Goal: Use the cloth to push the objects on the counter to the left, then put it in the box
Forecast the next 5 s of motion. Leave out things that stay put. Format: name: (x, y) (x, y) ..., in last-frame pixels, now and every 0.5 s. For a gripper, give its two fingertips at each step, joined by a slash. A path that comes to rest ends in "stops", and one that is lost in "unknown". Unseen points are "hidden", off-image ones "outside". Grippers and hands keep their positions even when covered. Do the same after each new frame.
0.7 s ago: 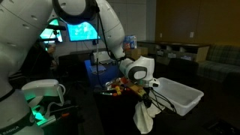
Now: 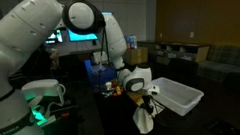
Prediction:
white cloth: (147, 117) (149, 117) (151, 117) (151, 115) (144, 107) (135, 101) (132, 99) (134, 103) (136, 108) (138, 113) (149, 105)
gripper: (146, 112)/(145, 111) (148, 114)/(147, 114) (153, 117)/(153, 116) (153, 116)/(153, 115) (144, 106)/(144, 105) (135, 98)/(135, 98) (129, 94)/(129, 94) (133, 96)/(132, 95) (138, 104)/(138, 103) (139, 108)/(138, 107) (151, 93)/(149, 92)

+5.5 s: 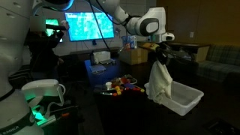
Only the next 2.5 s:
white cloth: (160, 83) (168, 87) (176, 90) (177, 94) (176, 97) (176, 97)
gripper: (159, 67)/(158, 67) (162, 54)/(161, 54) (178, 61)/(176, 59) (196, 66)/(189, 63) (204, 67)/(190, 64) (200, 82)/(183, 74)

